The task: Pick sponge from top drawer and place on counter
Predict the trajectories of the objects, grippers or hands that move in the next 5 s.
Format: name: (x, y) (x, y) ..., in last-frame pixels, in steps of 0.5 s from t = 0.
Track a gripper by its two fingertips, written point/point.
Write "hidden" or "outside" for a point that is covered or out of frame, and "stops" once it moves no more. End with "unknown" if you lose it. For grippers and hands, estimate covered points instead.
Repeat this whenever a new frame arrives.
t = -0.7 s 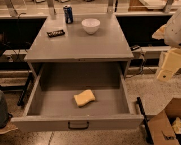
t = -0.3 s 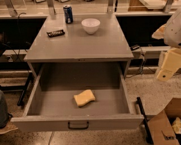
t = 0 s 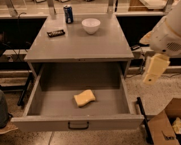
robot gripper with yellow fingers: (145, 85)/(140, 42) (121, 93)/(119, 54) (110, 98)/(110, 62) (107, 102)/(108, 68) (103, 104)/(105, 74) (97, 102)/(101, 74) (91, 103)/(96, 77) (88, 106)/(92, 81) (85, 106)/(88, 87) (85, 104)/(86, 91) (87, 101)/(87, 91)

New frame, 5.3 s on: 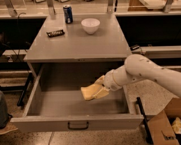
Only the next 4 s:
yellow sponge: (92, 92) (100, 85) (100, 82) (99, 65) (98, 50) (97, 41) (97, 40) (98, 38) (98, 42)
robot gripper with yellow fingers: (94, 97)/(94, 85) (101, 90)/(101, 78) (101, 86)/(101, 74) (101, 70)/(100, 58) (100, 55)/(100, 43) (98, 46)/(99, 35) (98, 45)/(99, 34) (97, 44)/(100, 32) (98, 49)/(107, 25)

